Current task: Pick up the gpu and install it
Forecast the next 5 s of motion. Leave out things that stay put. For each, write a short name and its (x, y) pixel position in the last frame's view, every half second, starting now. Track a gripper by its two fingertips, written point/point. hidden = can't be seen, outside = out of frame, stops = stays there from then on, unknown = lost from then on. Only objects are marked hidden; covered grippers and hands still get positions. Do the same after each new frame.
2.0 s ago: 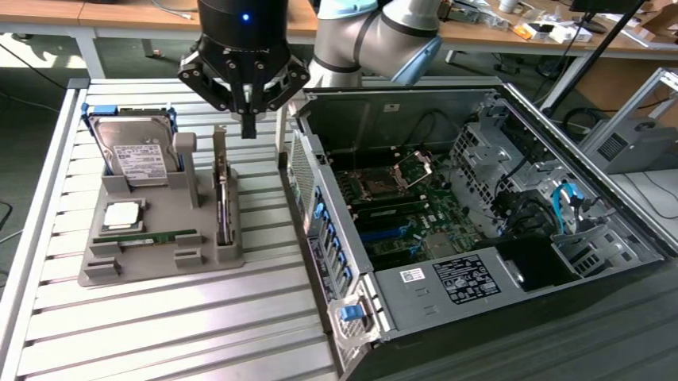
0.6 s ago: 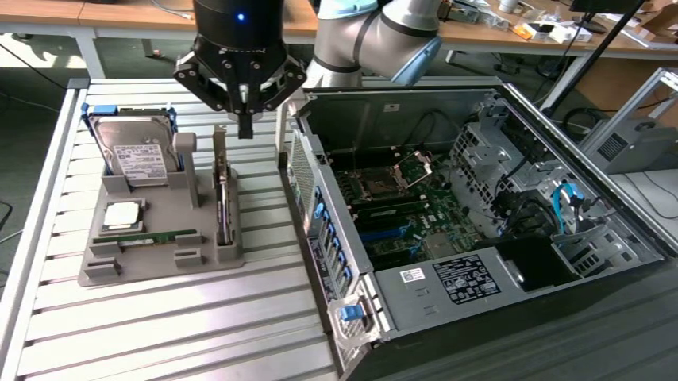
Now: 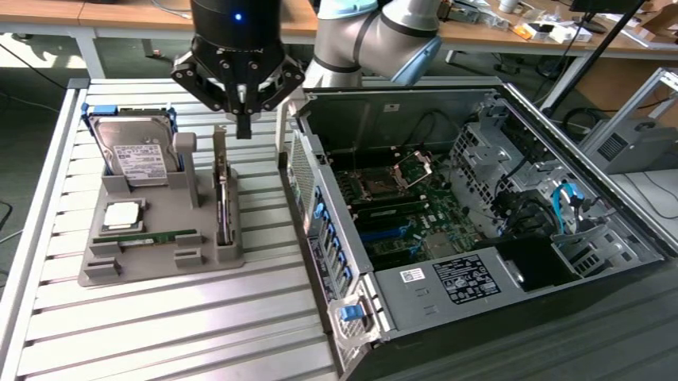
gripper: (245, 134)/(244, 134) (243, 134)/(243, 134) (242, 134)/(242, 134) (242, 134)/(242, 134) (242, 134)/(242, 134) (243, 134)/(240, 134) (253, 134)/(229, 134) (256, 133)/(226, 134) (256, 133)/(226, 134) (253, 141)/(223, 142) (253, 141)/(223, 142)

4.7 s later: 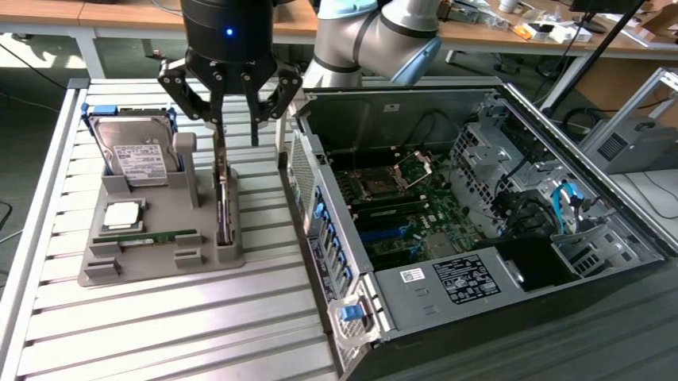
gripper: (253, 141)/(223, 142) (253, 142)/(223, 143) (252, 145)/(223, 145) (252, 145)/(222, 146) (250, 148)/(221, 149) (249, 150)/(220, 151) (246, 153)/(217, 155) (244, 156)/(216, 157) stops

